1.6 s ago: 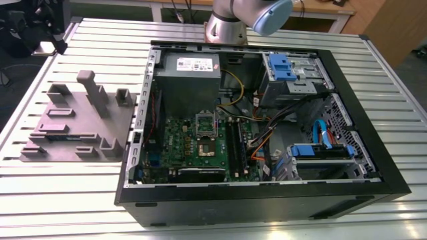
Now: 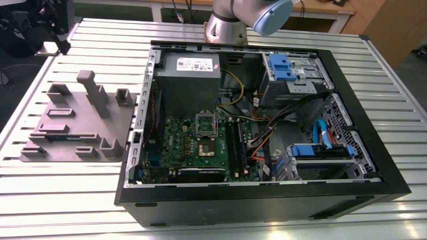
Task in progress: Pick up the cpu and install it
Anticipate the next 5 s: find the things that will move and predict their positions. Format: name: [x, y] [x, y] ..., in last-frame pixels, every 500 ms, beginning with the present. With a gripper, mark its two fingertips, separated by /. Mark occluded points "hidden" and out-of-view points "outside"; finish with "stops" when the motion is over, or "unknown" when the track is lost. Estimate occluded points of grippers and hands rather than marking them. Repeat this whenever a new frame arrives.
square silver CPU: [47, 49] [49, 49] [51, 49] [52, 49] [53, 49] [55, 49] [56, 49] [58, 49] [58, 49] [59, 49] [62, 49]
gripper: [67, 57]/[45, 57] [68, 57]/[46, 57] [69, 57]/[48, 57] [71, 57]/[49, 57] [72, 57]/[50, 57] [74, 57]/[52, 57] [75, 57]/[53, 57] stops

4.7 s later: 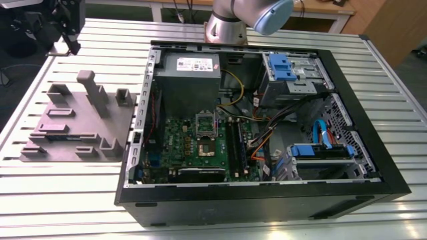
square silver CPU: [59, 49] [64, 50] [68, 50] [72, 50] [83, 50] [94, 51] [105, 51] [116, 52] [128, 53] [142, 54] [155, 55]
gripper: [77, 57]/[55, 57] [78, 57]/[56, 57] [81, 58]/[60, 57] [89, 58]/[67, 57] [96, 58]/[75, 57] [104, 58]/[82, 57] [116, 58]/[95, 57] [129, 58]/[108, 58] [142, 59]/[121, 58] [155, 60]/[134, 59] [167, 61]/[147, 60]

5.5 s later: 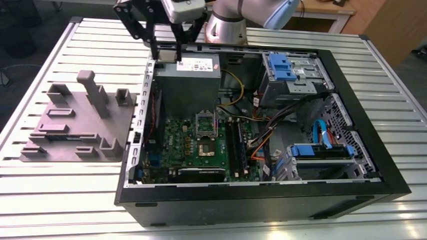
square silver CPU: [167, 57] [170, 62] [172, 68] [180, 71] [189, 73] [194, 77] [199, 78] [204, 80] [208, 81] stops
gripper: [179, 62]/[159, 61] [182, 67]/[161, 67] [183, 74]/[162, 74] [192, 76]/[171, 75] [204, 77]/[183, 76] [207, 81]/[186, 80] [214, 84]/[193, 83] [219, 85]/[199, 84] stops

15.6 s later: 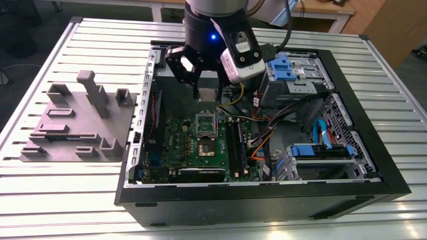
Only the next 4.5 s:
square silver CPU: [207, 95] [207, 96] [207, 96] [207, 97] [207, 97] [207, 100] [206, 106] [206, 108] stops
gripper: [219, 99]/[199, 98] [219, 99]/[199, 99] [219, 100]/[199, 100] [219, 100]/[199, 100] [219, 101]/[199, 100] [219, 104]/[199, 104] [218, 110]/[199, 110] [218, 111]/[199, 111] stops

